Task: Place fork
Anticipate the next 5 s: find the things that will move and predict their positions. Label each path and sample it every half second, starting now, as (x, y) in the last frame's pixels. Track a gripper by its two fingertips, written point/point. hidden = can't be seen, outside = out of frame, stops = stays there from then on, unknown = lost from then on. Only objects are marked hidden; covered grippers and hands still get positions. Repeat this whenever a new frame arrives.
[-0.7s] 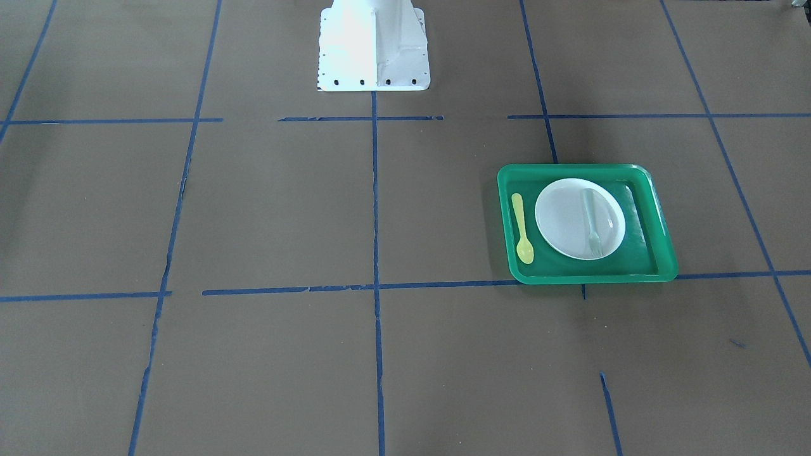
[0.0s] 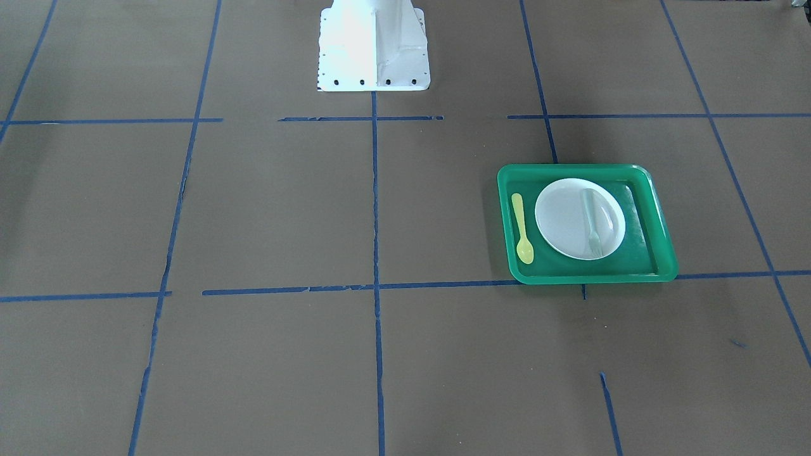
pale green plastic fork: (590, 220) (590, 220) (590, 220) (590, 220) (590, 220) (590, 220) (590, 220) (590, 220) (596, 219) (603, 217) (625, 220)
robot's left gripper: outside outside/(798, 173) (743, 214)/(693, 205) (655, 226)/(613, 221) (621, 226)/(584, 221) (611, 223)/(575, 218) (604, 221)/(574, 217) (602, 221)/(575, 217) (591, 220)/(584, 219) (590, 211)/(583, 210) (633, 211)/(625, 211)

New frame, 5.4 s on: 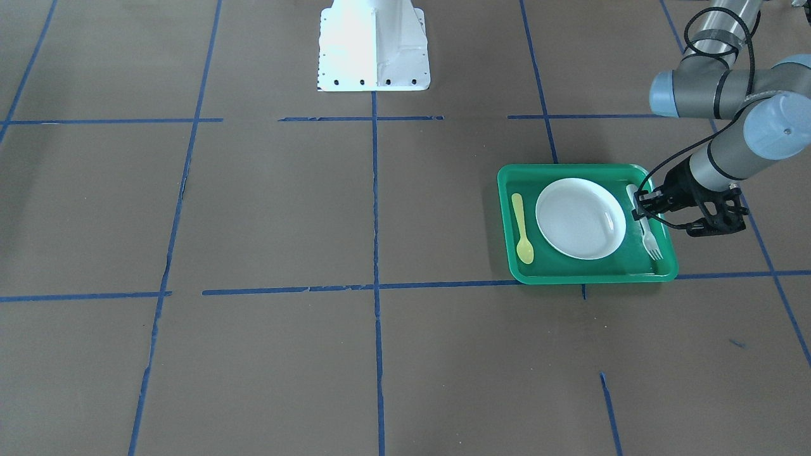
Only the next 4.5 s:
robot's left gripper: (640, 218)/(633, 218) (642, 227)/(634, 227) (644, 227)/(636, 227) (661, 222)/(627, 221) (715, 202)/(675, 197) outside/(804, 175) outside stops

